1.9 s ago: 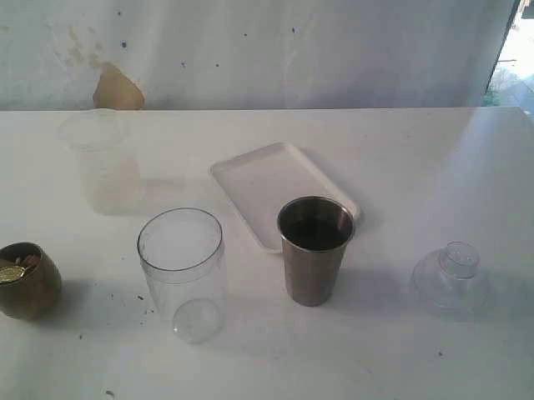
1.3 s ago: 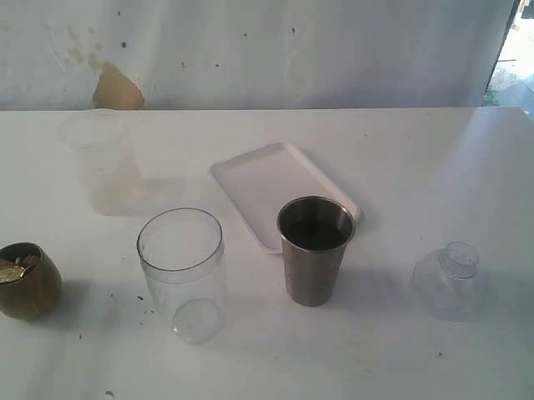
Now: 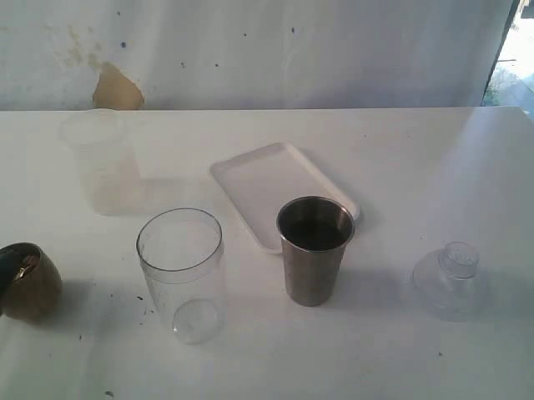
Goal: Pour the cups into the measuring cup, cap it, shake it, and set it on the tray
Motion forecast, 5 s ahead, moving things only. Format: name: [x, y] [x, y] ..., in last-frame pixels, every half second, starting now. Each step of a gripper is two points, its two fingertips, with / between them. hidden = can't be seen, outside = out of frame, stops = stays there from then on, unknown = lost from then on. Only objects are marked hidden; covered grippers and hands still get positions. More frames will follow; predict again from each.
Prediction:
brown wooden cup: [26, 281] [26, 281] [26, 281] [26, 281] [25, 280] [25, 279] [40, 264] [64, 207] [107, 161] [149, 144] [148, 140]
robot's left gripper: outside/[17, 263] outside/[48, 286] [9, 289]/[74, 292] [21, 289]/[84, 293] [20, 278]/[84, 283] [26, 273]/[85, 279] [70, 263]/[109, 263] [79, 211]/[118, 216] [120, 157]/[163, 174] [159, 138]/[199, 173] [160, 119]/[193, 172]

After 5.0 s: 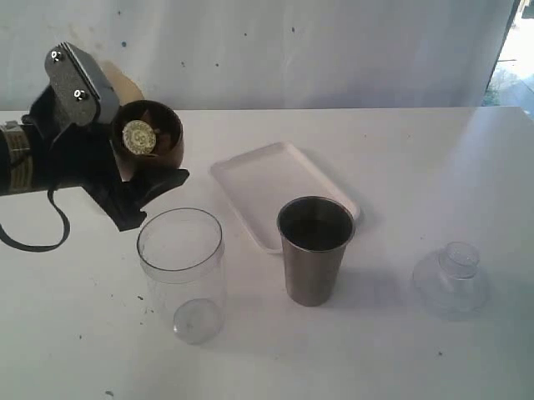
brown wooden cup: [148, 140] [149, 148] [153, 154] [159, 159] [164, 164] [167, 168] [169, 171] [170, 171] [169, 165] [168, 160] [167, 157]
robot's left gripper: [160, 119]/[193, 172] [165, 116]/[187, 183] [170, 114]/[185, 185] [183, 113]/[185, 186] [197, 116]/[191, 189] [202, 121]/[185, 184] [208, 126]/[192, 188] [212, 127]/[190, 181] [212, 121]/[193, 176] [211, 114]/[190, 163] [212, 107]/[195, 160]

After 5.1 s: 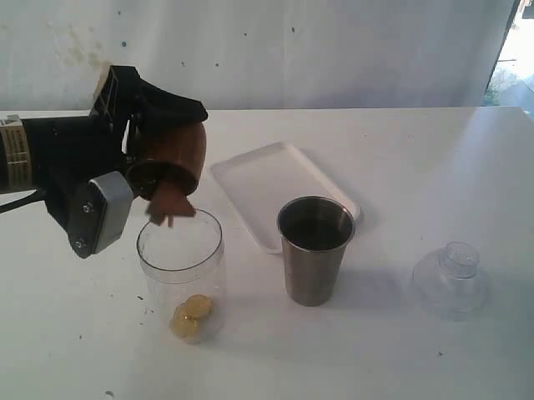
brown wooden cup: [167, 156] [166, 156] [166, 136] [167, 117] [165, 104] [156, 119] [148, 133] [158, 158] [166, 175] [170, 184] [174, 196]
robot's left gripper: [210, 108]/[192, 160] [210, 111]/[188, 158] [219, 113]/[197, 156] [224, 106]/[208, 158] [181, 48]/[208, 122] [127, 39]/[183, 73] [157, 134]/[202, 149] [168, 157]/[211, 171] [174, 172]/[215, 186] [179, 177]/[220, 191] [187, 196]/[226, 208]

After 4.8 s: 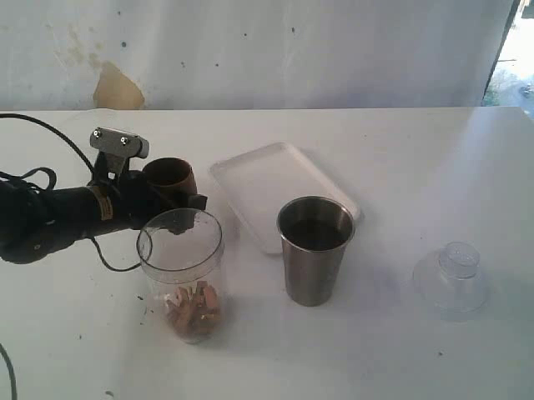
brown wooden cup: [171, 191] [177, 202] [184, 214] stops
robot's left gripper: [181, 189]/[221, 202] [194, 197]/[231, 211] [190, 194]/[236, 215] [190, 164]/[238, 189] [178, 125]/[197, 134] [116, 72]/[117, 72] [30, 66]/[30, 66] outside [19, 191]/[19, 191] outside outside

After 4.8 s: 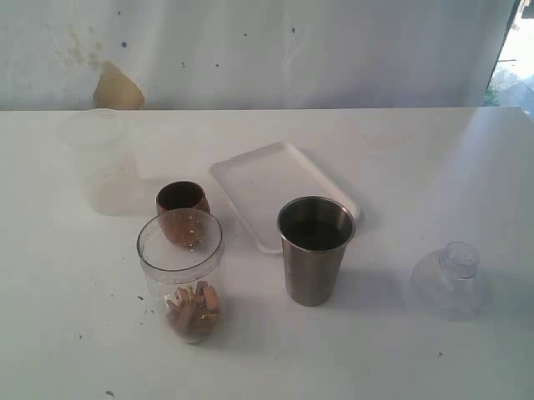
robot's right gripper: outside outside outside outside outside outside outside outside outside [392, 266]/[468, 216] [333, 264]/[387, 219]

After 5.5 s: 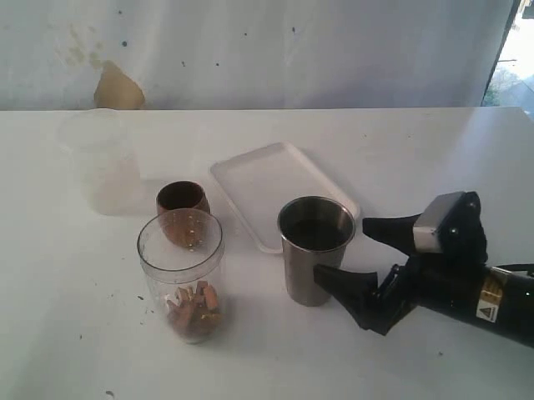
steel cup: [315, 250] [315, 250] [313, 248] [310, 235] [303, 199] [297, 162] [252, 148] [240, 164] [232, 163] [220, 163] [212, 165]
robot's right gripper: [316, 274]/[361, 227] [282, 274]/[324, 225] [270, 273]/[312, 228] [277, 265]/[308, 232] [273, 260]/[302, 223] [260, 186]/[296, 150] [213, 172]/[250, 132] [210, 195]/[242, 151] [204, 181]/[235, 134] [197, 197]/[223, 144] [193, 203]/[214, 143]

